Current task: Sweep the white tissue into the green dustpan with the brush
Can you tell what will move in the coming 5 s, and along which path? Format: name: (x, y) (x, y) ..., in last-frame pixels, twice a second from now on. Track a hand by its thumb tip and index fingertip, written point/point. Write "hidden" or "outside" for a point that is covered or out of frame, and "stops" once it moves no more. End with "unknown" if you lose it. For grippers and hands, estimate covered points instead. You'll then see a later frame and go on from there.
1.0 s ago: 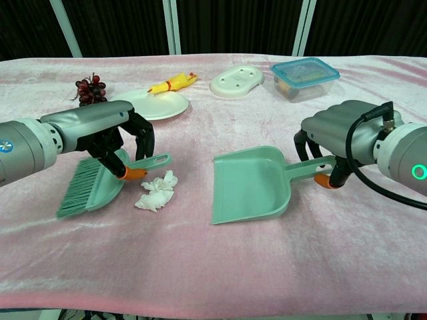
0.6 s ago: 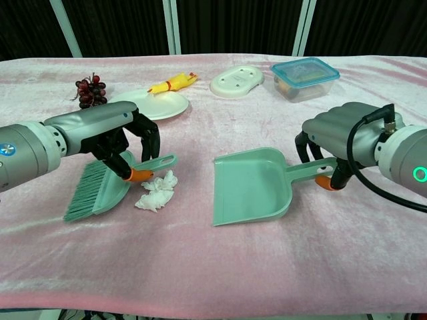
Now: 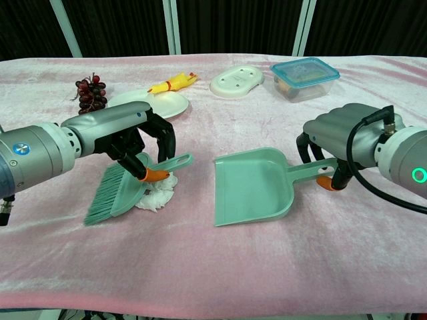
green hand brush: (129, 185) (171, 183) (230, 156) (220, 155) (213, 177) (264, 168) (255, 134) (193, 119) (106, 153) (80, 166) (87, 172)
green dustpan: (260, 185) (260, 184) (263, 182) (261, 184) (259, 186) (261, 185) (263, 184) (264, 185) (265, 186) (267, 186) (274, 186)
crumpled white tissue: (157, 191) hidden (202, 191) (205, 195) (220, 193) (258, 188) (261, 189) (262, 189) (262, 189) (265, 190) (270, 188)
left robot hand: (169, 175)/(170, 158) (213, 173)/(213, 156) (276, 139)/(274, 122) (265, 135)/(262, 118) (256, 159)/(253, 143) (306, 146)/(302, 129) (297, 107)/(293, 89) (234, 97)/(232, 80) (147, 147)/(149, 132) (119, 158)/(122, 142) (117, 140)/(123, 120)
right robot hand: (316, 179)/(308, 165) (316, 177)/(308, 163) (320, 175)/(311, 161) (318, 178)/(309, 163) (316, 181)/(307, 166) (318, 179)/(309, 164) (320, 178)/(311, 163) (320, 181)/(312, 166) (321, 183)/(313, 168) (324, 184)/(315, 169) (331, 183)/(322, 167)

